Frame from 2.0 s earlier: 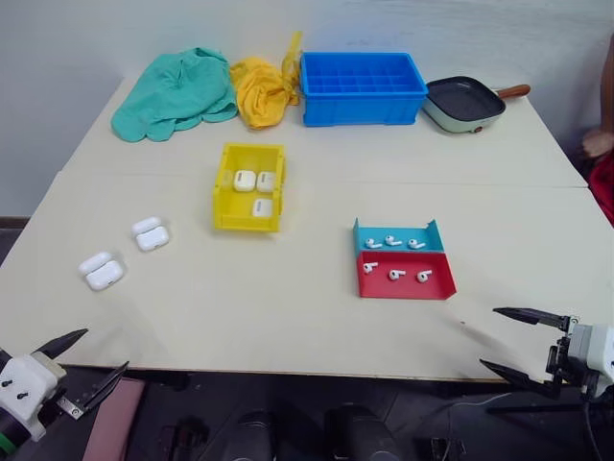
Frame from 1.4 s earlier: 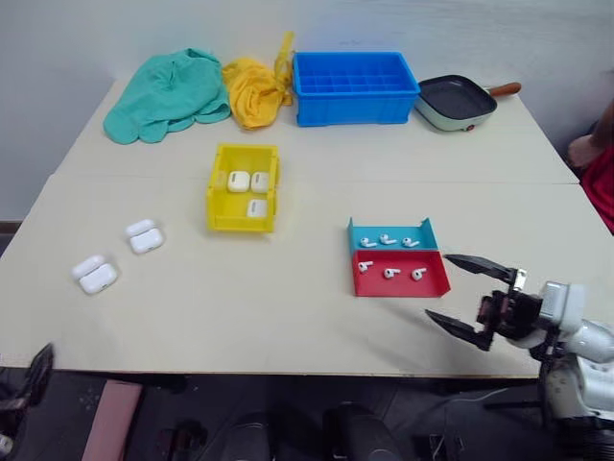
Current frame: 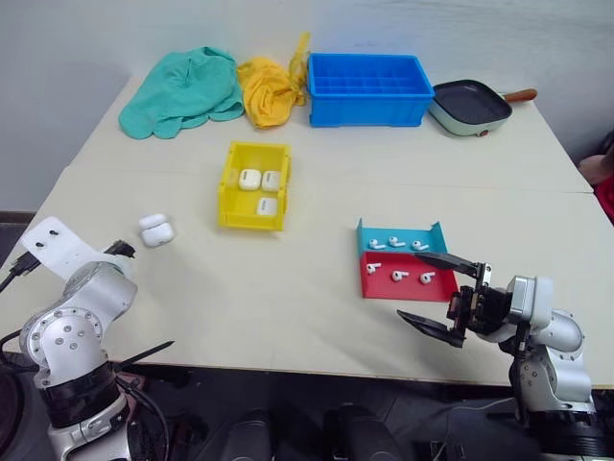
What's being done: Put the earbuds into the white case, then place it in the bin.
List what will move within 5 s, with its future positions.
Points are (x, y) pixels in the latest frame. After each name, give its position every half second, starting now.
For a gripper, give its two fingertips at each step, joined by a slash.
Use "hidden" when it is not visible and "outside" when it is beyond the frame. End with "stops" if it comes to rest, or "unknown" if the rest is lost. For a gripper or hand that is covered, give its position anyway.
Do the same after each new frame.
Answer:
white earbud case: hidden (106, 267) (106, 267) (106, 267) (102, 268) (93, 267) (90, 267) (86, 269) (85, 269) (108, 263) (223, 204)
left gripper: (84, 274)/(127, 259) (84, 280)/(128, 266) (84, 280)/(128, 267) (84, 280)/(128, 267) (82, 281)/(123, 270) (74, 277)/(112, 274) (70, 278)/(108, 275) (68, 277)/(105, 275) (67, 277)/(104, 273) (91, 268)/(128, 269) (208, 197)/(248, 221)
right gripper: (414, 254)/(396, 310) (413, 256)/(394, 313) (412, 262)/(393, 319) (411, 262)/(392, 319) (413, 265)/(392, 320) (413, 266)/(392, 321) (414, 262)/(393, 317) (413, 255)/(391, 311) (414, 256)/(392, 313) (422, 270)/(402, 325) (438, 264)/(423, 318)

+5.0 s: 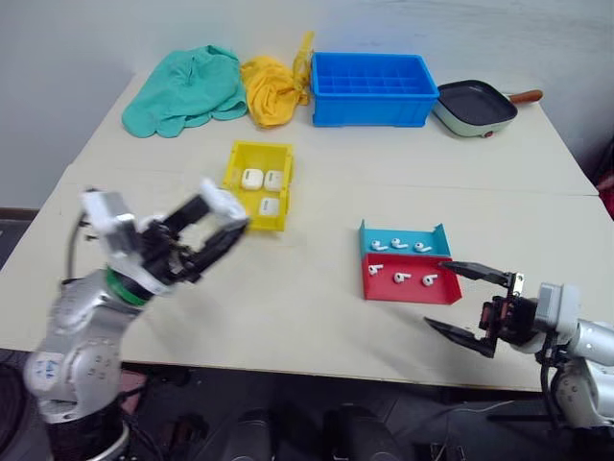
white earbud case: (223, 204) (280, 243) (337, 282) (335, 290) (334, 295) (334, 301) (335, 296) (338, 290) (341, 283) (342, 254) (341, 255)
white earbud: (430, 279) (429, 278) (428, 277) (430, 277) (428, 277) (427, 277) (425, 268) (423, 256) (421, 245) (398, 202) (362, 228)
left gripper: (208, 197)/(248, 221) (278, 228)/(302, 267) (347, 259)/(356, 313) (344, 268)/(353, 321) (343, 273)/(353, 324) (342, 279)/(352, 327) (343, 273)/(353, 323) (346, 267)/(356, 318) (349, 260)/(359, 313) (350, 233)/(361, 286) (347, 234)/(359, 287)
right gripper: (438, 264)/(423, 318) (457, 264)/(443, 315) (475, 264)/(462, 312) (457, 263)/(450, 303) (442, 266)/(438, 294) (428, 269)/(427, 285) (425, 260)/(423, 276) (420, 248)/(420, 265) (416, 236)/(416, 254) (395, 187)/(389, 207) (359, 214)/(353, 235)

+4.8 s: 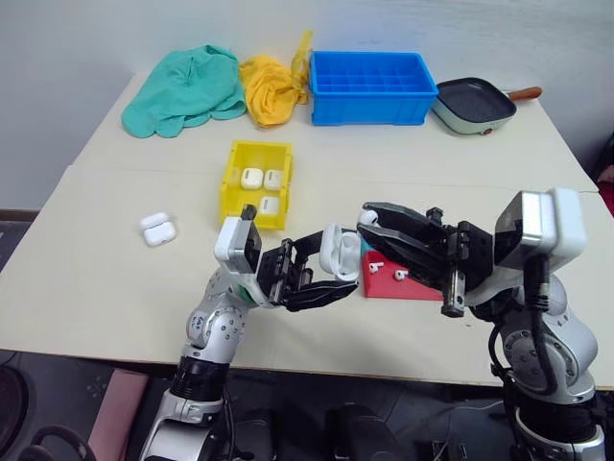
white earbud case: (341, 253) (342, 259) (315, 258) (294, 259) (299, 263) (304, 268) stops
white earbud: (367, 219) (354, 242) (324, 246) (299, 251) (304, 254) (309, 258) stops
left gripper: (347, 231)/(359, 284) (347, 237)/(359, 292) (322, 240)/(332, 286) (301, 243)/(311, 281) (306, 246)/(317, 285) (312, 250)/(322, 290) (314, 255)/(324, 297) stops
right gripper: (364, 206)/(357, 226) (352, 228)/(347, 248) (443, 250)/(425, 280) (512, 261)/(483, 298) (454, 230)/(441, 257) (415, 226)/(416, 243) (416, 234)/(418, 249) (412, 231)/(414, 247) (416, 232)/(416, 248) (420, 234)/(420, 250) (419, 236)/(420, 248)

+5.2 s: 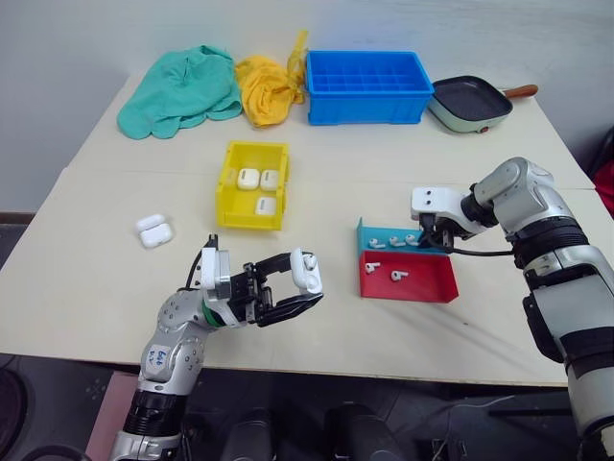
white earbud case: (306, 272) (306, 273) (306, 273) (306, 273) (306, 273) (309, 268) (323, 242) (332, 237) (333, 241) (323, 255) (326, 264)
white earbud: (310, 261) (310, 262) (311, 262) (311, 262) (311, 262) (313, 257) (329, 232) (338, 229) (340, 230) (329, 246) (330, 254)
white earbud: (413, 241) (415, 247) (414, 249) (413, 248) (415, 249) (424, 233) (388, 215) (349, 229) (338, 248) (329, 262) (331, 270)
left gripper: (313, 254)/(323, 295) (313, 255)/(323, 296) (314, 255)/(324, 296) (314, 255)/(324, 296) (314, 255)/(324, 296) (316, 249)/(326, 290) (330, 225)/(341, 267) (338, 220)/(350, 263) (341, 224)/(352, 267) (328, 238)/(338, 277) (329, 247)/(338, 284)
right gripper: (418, 236)/(419, 247) (420, 242)/(423, 253) (408, 244)/(411, 255) (407, 243)/(409, 255) (410, 246)/(410, 255) (420, 228)/(420, 237) (383, 199)/(388, 211) (347, 213)/(349, 227) (336, 232)/(337, 246) (377, 241)/(376, 260) (374, 250)/(373, 265)

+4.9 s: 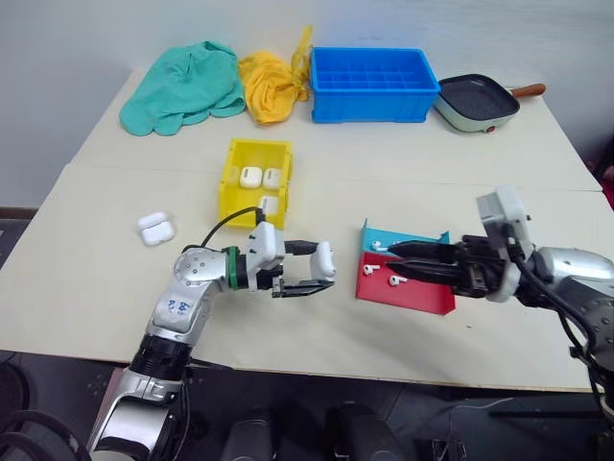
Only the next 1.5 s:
white earbud case: (322, 262) (339, 271) (307, 250) (247, 166)
left gripper: (326, 246)/(335, 282) (342, 251)/(350, 290) (309, 233)/(319, 266) (236, 159)/(264, 171)
right gripper: (388, 248)/(386, 264) (321, 261)/(321, 267) (418, 251)/(413, 264) (484, 221)/(444, 267)

